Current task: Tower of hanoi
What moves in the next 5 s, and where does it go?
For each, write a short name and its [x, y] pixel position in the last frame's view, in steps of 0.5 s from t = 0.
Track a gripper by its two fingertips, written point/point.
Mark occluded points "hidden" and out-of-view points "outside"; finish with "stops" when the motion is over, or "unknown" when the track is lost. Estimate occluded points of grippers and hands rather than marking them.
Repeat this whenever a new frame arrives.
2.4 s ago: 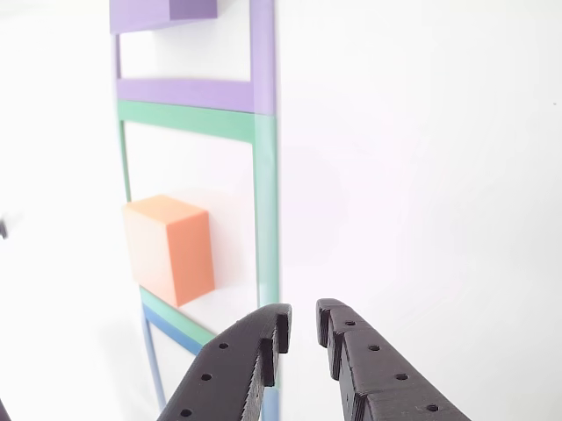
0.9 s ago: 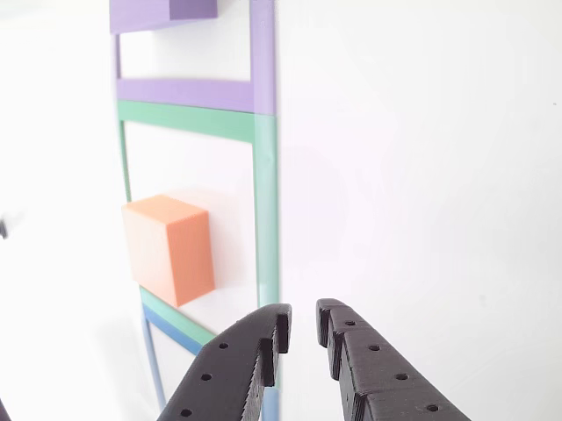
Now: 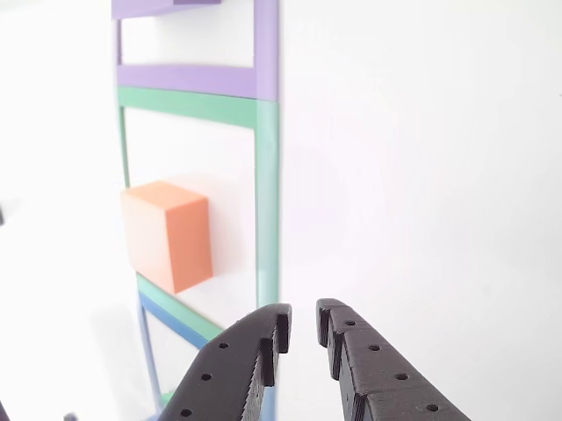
small blue cube: [155, 419] [168, 412] hidden hidden [170, 370] [136, 244] [165, 169] [180, 191] [211, 247] [213, 269] [208, 306]
green cube: [178, 410] [195, 402] hidden hidden hidden [149, 255] [176, 184] [191, 212] [220, 275] [221, 303] [218, 345]
black robot gripper: [284, 309]/[326, 304] [284, 309]/[326, 304] [284, 309]/[326, 304] [284, 309]/[326, 304] [284, 309]/[326, 304] [284, 309]/[326, 304] [284, 309]/[326, 304] [153, 312]/[326, 304] [59, 318]/[326, 304] [40, 322]/[326, 304] [40, 322]/[326, 304]

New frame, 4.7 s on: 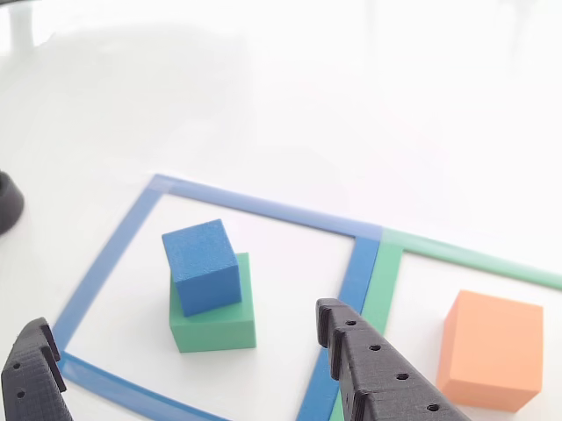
small blue cube: [203, 267] [212, 332] [244, 337] [262, 337] [267, 325] [276, 325] stops
green cube: [212, 303] [223, 373] [252, 378] [269, 379] [273, 370] [273, 375] [256, 399] [165, 314] [107, 259] [72, 225] hidden
black robot gripper: [40, 322]/[326, 304] [40, 322]/[326, 304] [44, 321]/[326, 304] [75, 315]/[326, 304] [172, 305]/[326, 304] [220, 304]/[328, 304] stops

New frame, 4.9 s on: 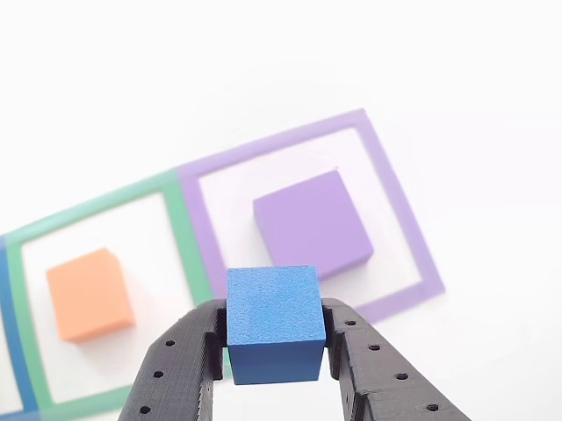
small blue cube: [276, 325] [276, 325] [276, 325] [276, 325] [275, 327] [285, 326] [314, 316] hidden hidden hidden hidden
green cube: hidden hidden hidden hidden hidden hidden hidden hidden [224, 108] [221, 157] [218, 226]
black robot gripper: [220, 304]/[328, 304] [220, 304]/[328, 304] [220, 304]/[328, 304] [220, 304]/[328, 304] [182, 305]/[327, 304] [163, 307]/[326, 304] [258, 307]/[326, 304] [235, 306]/[326, 304] [213, 304]/[326, 304] [138, 311]/[326, 304] [48, 320]/[326, 304]

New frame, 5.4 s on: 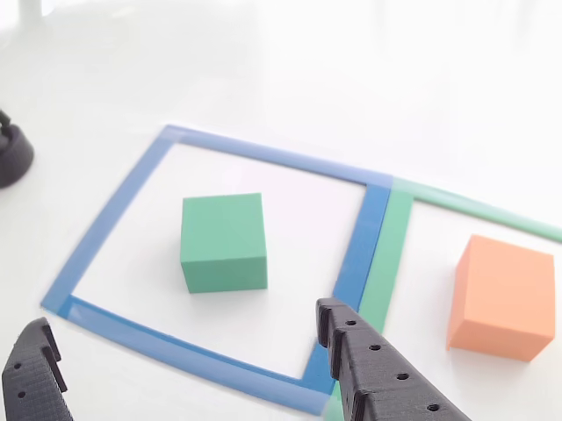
small blue cube: hidden hidden hidden hidden hidden hidden hidden hidden [471, 178] [492, 208] [537, 280]
green cube: [224, 243] [199, 277] [205, 302] [232, 323] [234, 306] [256, 304] stops
black robot gripper: [41, 322]/[326, 304] [39, 323]/[326, 304] [42, 322]/[326, 304] [47, 321]/[326, 304] [137, 307]/[326, 304] [183, 304]/[329, 304] stops

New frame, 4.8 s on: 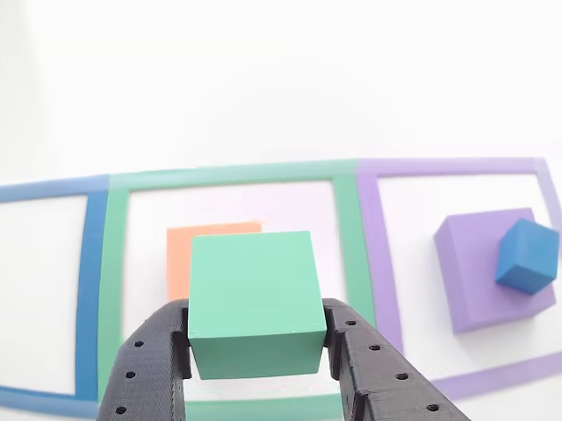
small blue cube: [528, 256] [550, 317] hidden hidden hidden [554, 375] [499, 348] [363, 213] [276, 166] [247, 217] [219, 269]
green cube: [256, 304] [256, 304] [256, 304] [256, 304] [255, 301] [226, 368] [188, 372] [140, 254] [88, 225] hidden hidden
black robot gripper: [183, 304]/[329, 304] [183, 304]/[329, 304] [183, 304]/[329, 304] [183, 304]/[329, 304] [175, 304]/[328, 304] [105, 312]/[326, 304] [190, 304]/[326, 304] [271, 308]/[326, 304] [254, 308]/[326, 304] [170, 311]/[326, 304] [86, 313]/[326, 304]

